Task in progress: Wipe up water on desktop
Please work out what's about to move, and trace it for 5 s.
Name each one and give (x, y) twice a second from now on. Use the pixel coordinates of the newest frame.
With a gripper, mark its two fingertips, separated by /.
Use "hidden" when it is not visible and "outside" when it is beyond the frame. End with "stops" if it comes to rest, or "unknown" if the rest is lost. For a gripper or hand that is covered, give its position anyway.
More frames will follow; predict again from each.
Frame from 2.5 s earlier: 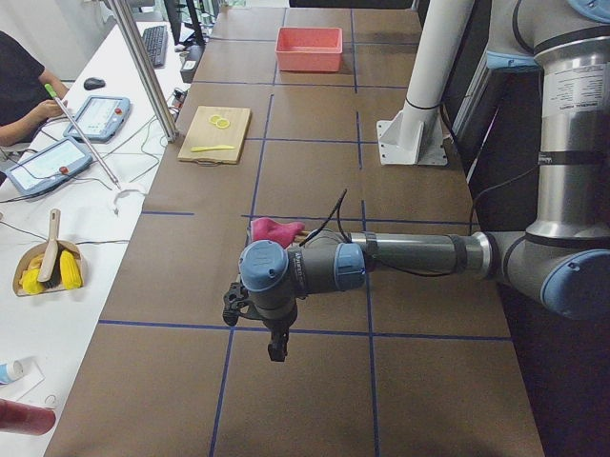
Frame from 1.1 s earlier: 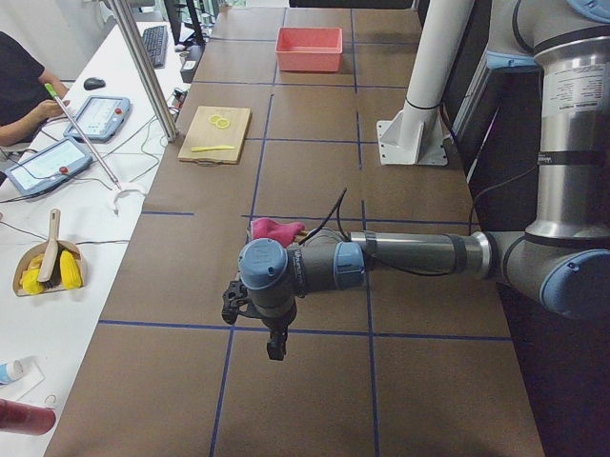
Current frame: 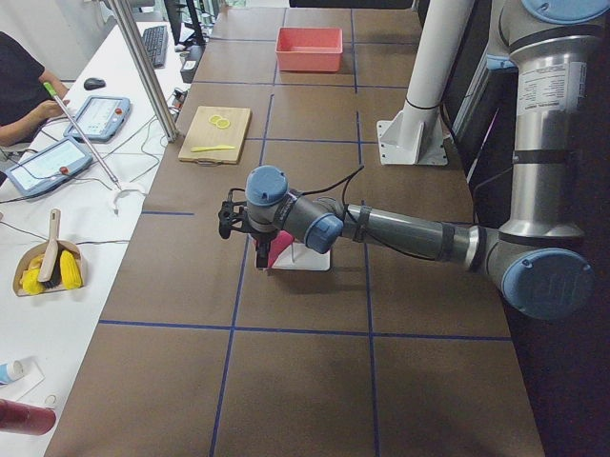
pink cloth: (274, 238) (274, 238) (274, 239) (273, 241) (273, 242) (272, 240) (271, 239) (266, 230) (261, 210) (264, 182) (267, 155)
robot's left gripper: (262, 262)/(265, 232) (261, 246)/(264, 218) (264, 248)/(266, 222) (267, 248)/(270, 226) (270, 243)/(271, 231) (275, 237)/(276, 229) (274, 233)/(274, 232) (268, 226)/(268, 225) (254, 182)/(254, 181) (250, 146)/(250, 145) (261, 129)/(261, 129)
robot's right gripper: (305, 1)/outside (305, 2)/outside (305, 2)/outside (305, 2)/outside (304, 2)/outside (304, 2)/outside (304, 2)/outside (304, 2)/outside (302, 3)/outside (287, 13)/(284, 9) (273, 30)/(271, 25)

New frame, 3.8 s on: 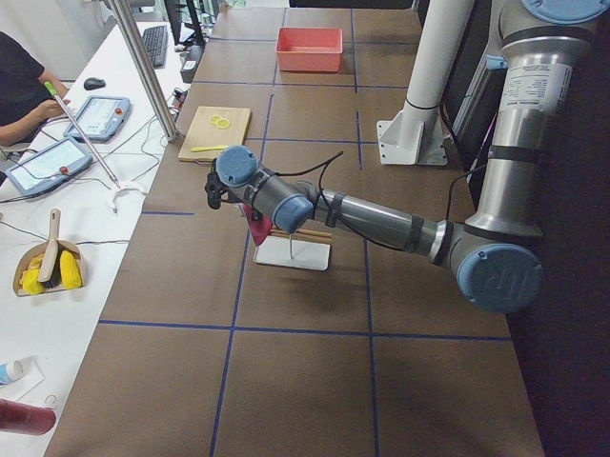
pink cloth: (259, 220) (263, 193) (266, 165) (269, 138) (276, 127) (283, 117) (288, 110) (291, 108) (295, 107) stops
robot's left gripper: (261, 205)/(261, 204) (248, 155)/(248, 155) (256, 136)/(256, 135) (267, 123)/(267, 123) (273, 113)/(273, 113) (280, 106)/(280, 105) (286, 97)/(286, 97) (291, 95)/(291, 95) stops
robot's right gripper: (303, 1)/outside (295, 8)/(292, 3) (277, 24)/(274, 20) (274, 50)/(269, 45) (298, 87)/(289, 82) (311, 97)/(298, 90) (311, 98)/(299, 91) (311, 98)/(299, 91) (310, 99)/(299, 93) (304, 98)/(303, 97) (304, 97)/(303, 97)

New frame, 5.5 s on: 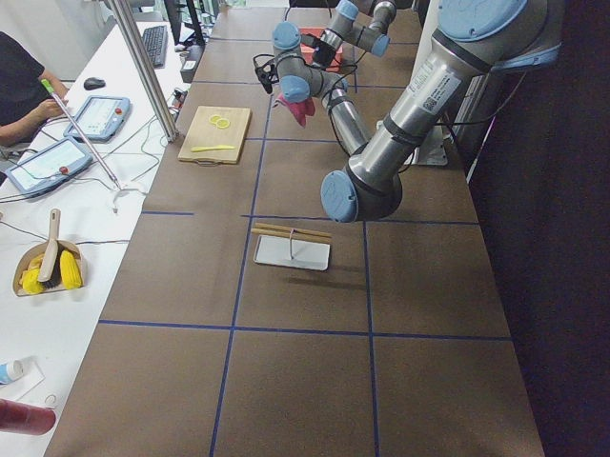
pink cloth: (296, 105) (307, 96) (311, 100) (314, 107) (316, 112) hidden hidden hidden hidden hidden (306, 105)
robot's left gripper: (295, 102)/(284, 84) (277, 113)/(269, 92) (267, 129)/(263, 106) (260, 142)/(260, 120) (252, 155)/(253, 132) (253, 153)/(253, 130) (253, 152)/(253, 129) (251, 154)/(252, 130) stops
robot's right gripper: (304, 95)/(303, 95) (310, 84)/(309, 84) (320, 80)/(320, 79) (331, 96)/(331, 95) (324, 105)/(323, 105) (297, 92)/(297, 92) (285, 81)/(285, 81) (299, 93)/(298, 93) (327, 109)/(327, 108) (344, 113)/(343, 113) (323, 105)/(323, 105)

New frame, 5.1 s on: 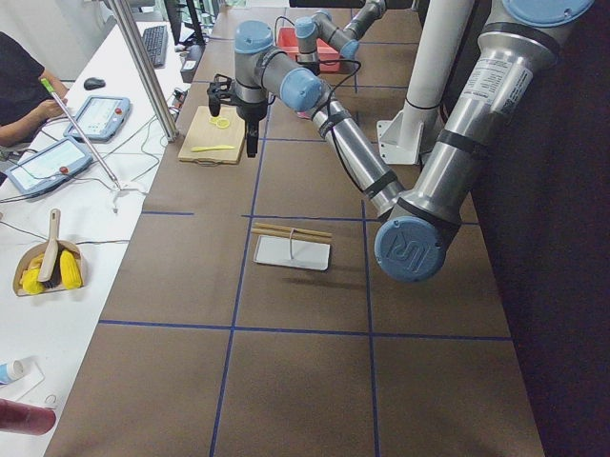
pink cloth: (306, 105) (300, 86) (295, 68) (300, 37) (304, 21) (306, 33) (307, 45) (308, 51) stops
robot's left gripper: (251, 157)/(251, 133) (252, 156)/(252, 132) (253, 168)/(255, 144) (255, 209)/(262, 183) (257, 269)/(267, 240) (260, 294)/(271, 263) (256, 321)/(266, 288) (251, 332)/(262, 299) (252, 334)/(263, 300) (259, 344)/(268, 309) (265, 350)/(272, 315)
robot's right gripper: (319, 103)/(319, 102) (303, 89)/(303, 89) (294, 61)/(294, 60) (299, 21)/(298, 20) (305, 12)/(305, 12) (310, 15)/(308, 11) (311, 12)/(308, 4) (308, 11)/(305, 4) (308, 3)/outside stops

